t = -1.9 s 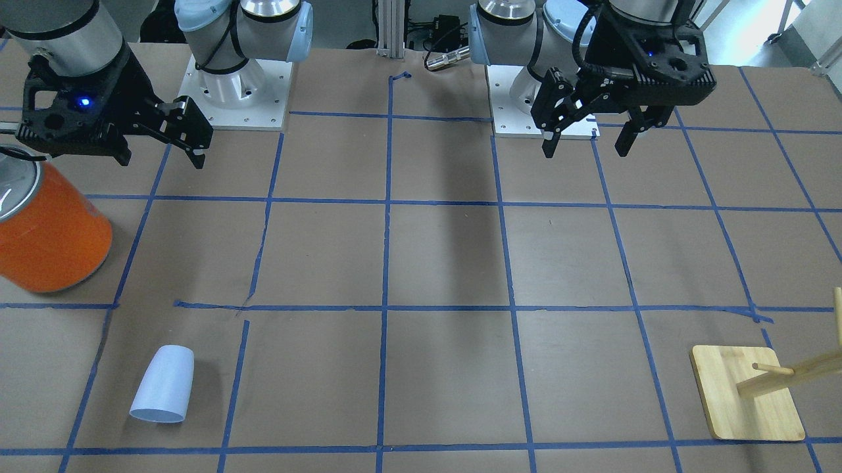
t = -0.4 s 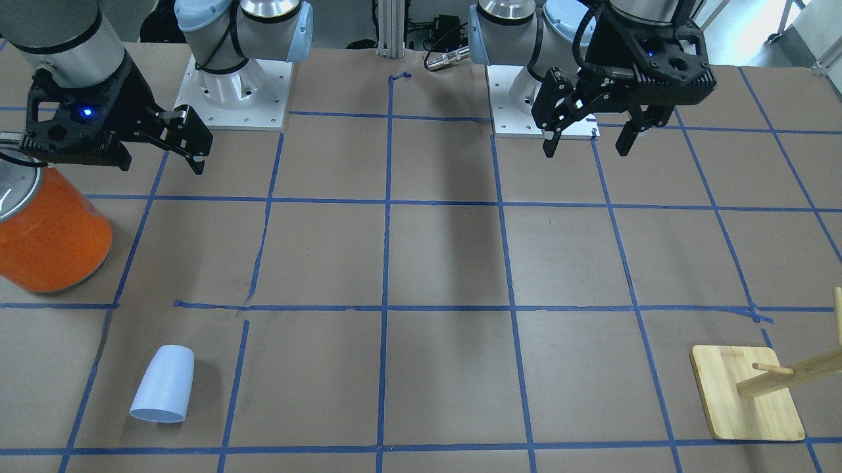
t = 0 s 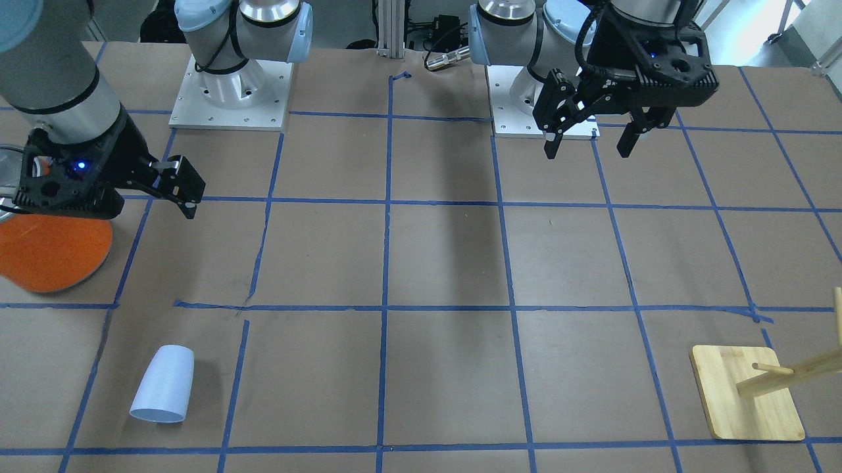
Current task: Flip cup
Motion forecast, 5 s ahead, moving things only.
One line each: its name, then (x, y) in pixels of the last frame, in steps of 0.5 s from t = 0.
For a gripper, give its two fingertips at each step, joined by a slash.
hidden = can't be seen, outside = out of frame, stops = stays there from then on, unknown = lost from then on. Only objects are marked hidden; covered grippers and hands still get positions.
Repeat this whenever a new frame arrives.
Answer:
light blue cup: (163, 385) (163, 385) (163, 385) (162, 386) (159, 388) (161, 391) (265, 395) (366, 377) (422, 357) (437, 346) (452, 336)
robot's right gripper: (191, 215)/(123, 210) (194, 287)/(132, 282) (192, 340)/(135, 333) (192, 380)/(139, 373) (188, 397)/(138, 390) (188, 399)/(140, 397) (288, 382)/(240, 405) (389, 360)/(364, 399) (436, 341)/(429, 380) (452, 326)/(452, 363) (452, 316)/(454, 355)

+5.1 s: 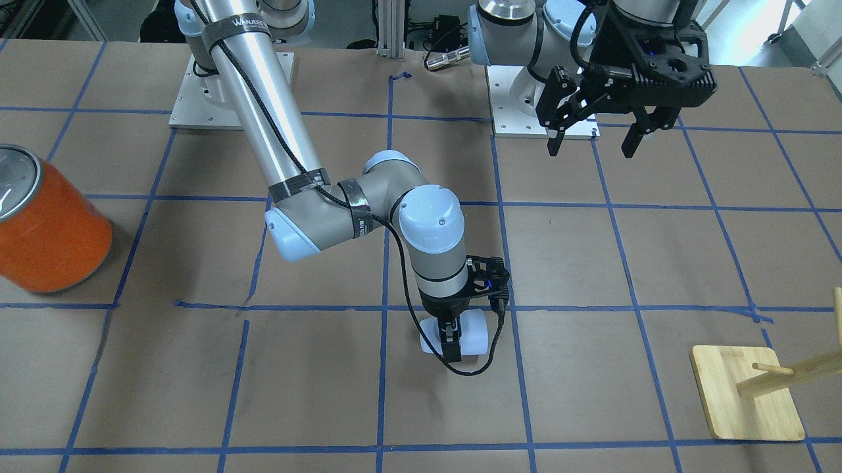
light blue cup: (455, 334) (458, 333) (462, 332) (463, 331) (463, 331) (463, 332) (463, 332) (463, 333) (463, 334) (474, 333) (488, 332)
robot's left gripper: (622, 155)/(554, 154) (621, 158)/(553, 156) (625, 172)/(561, 164) (598, 225)/(547, 208) (554, 298)/(513, 282) (521, 333)/(489, 319) (499, 333)/(472, 322) (483, 330)/(460, 320) (471, 329)/(452, 320) (456, 324)/(452, 322) (462, 322)/(461, 322)
robot's right gripper: (451, 314)/(454, 355) (451, 304)/(450, 348) (428, 295)/(394, 332) (302, 284)/(240, 297) (220, 243)/(155, 238) (200, 196)/(133, 186) (205, 198)/(140, 188) (210, 201)/(147, 191) (211, 202)/(148, 192) (212, 203)/(150, 193) (205, 202)/(143, 191)

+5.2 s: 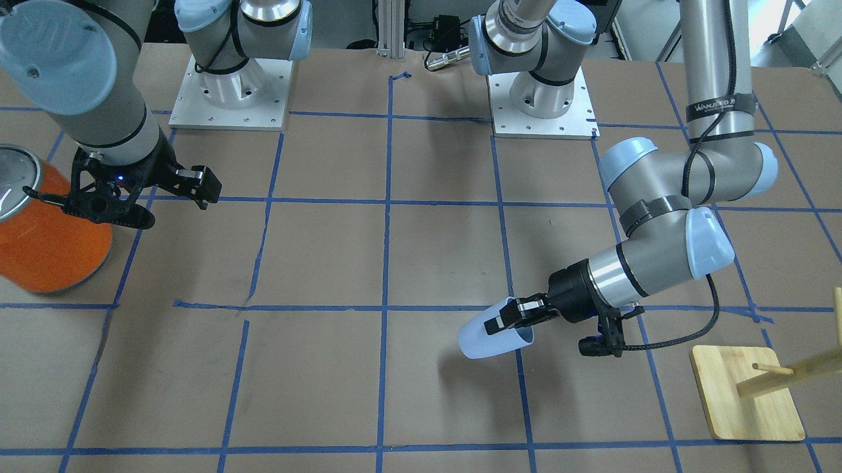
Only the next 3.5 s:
light blue cup: (495, 331) (547, 338) (583, 329) (584, 324) (585, 318) stops
robot's left gripper: (484, 329)/(483, 329) (543, 344)/(540, 345) (571, 327)/(568, 327) (571, 313)/(568, 313) (581, 311)/(554, 310) (603, 297)/(558, 295) (619, 208)/(562, 203) (628, 157)/(566, 151)
robot's right gripper: (203, 203)/(141, 191) (206, 204)/(144, 190) (218, 195)/(155, 184) (224, 188)/(159, 184) (225, 186)/(159, 184) (226, 173)/(159, 171) (228, 154)/(161, 153) (232, 163)/(166, 162)

